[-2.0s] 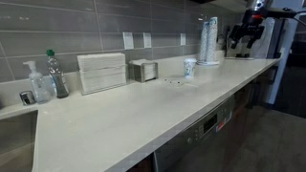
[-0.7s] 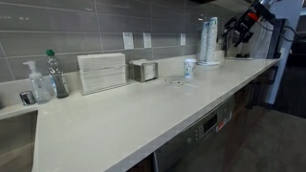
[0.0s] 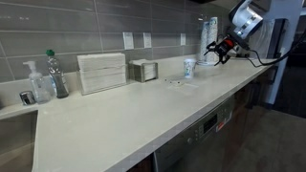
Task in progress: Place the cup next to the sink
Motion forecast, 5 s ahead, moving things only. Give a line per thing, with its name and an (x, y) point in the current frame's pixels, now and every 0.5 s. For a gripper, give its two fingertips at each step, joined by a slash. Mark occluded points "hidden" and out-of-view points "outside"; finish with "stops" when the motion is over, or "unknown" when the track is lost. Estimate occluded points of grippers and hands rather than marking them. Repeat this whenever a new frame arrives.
gripper: (215, 66)/(205, 56) (214, 66)/(204, 57) (208, 65)/(200, 56) (205, 66)/(198, 60) (198, 65)/(194, 61) (195, 69)/(192, 65) (196, 70)/(192, 66) (197, 76)/(192, 72) (194, 76)/(189, 73) (191, 78)/(187, 75) (191, 77)/(187, 75)

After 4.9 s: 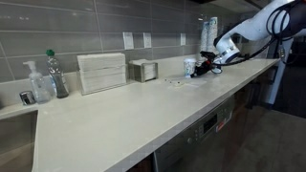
patterned paper cup with white lid: (190, 68) (186, 61) (180, 54) (161, 50) (147, 47) (135, 46) (121, 47) (104, 56) (95, 69) (90, 69) (82, 68)
gripper: (191, 77)/(187, 75) (189, 71)/(186, 69) (184, 65)/(179, 63) (167, 64)/(160, 62) (145, 60)/(138, 58) (145, 60)/(138, 58) (130, 60)/(122, 60) (110, 72)/(103, 74) (102, 87)/(96, 86) (100, 86)/(94, 85) (89, 85)/(83, 83)

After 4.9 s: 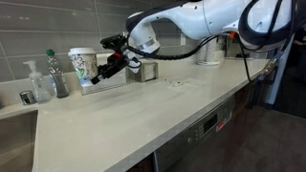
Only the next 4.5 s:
patterned paper cup with white lid: (84, 66) (76, 72) (79, 79) (84, 87) (89, 95) stops
gripper: (92, 84)/(86, 83) (84, 90)/(78, 89) (87, 101)/(80, 101) (93, 108)/(87, 107) (99, 110)/(90, 109) (107, 107)/(97, 108) (122, 99)/(116, 103) (125, 81)/(119, 82) (117, 69)/(104, 74) (143, 45)/(120, 59)

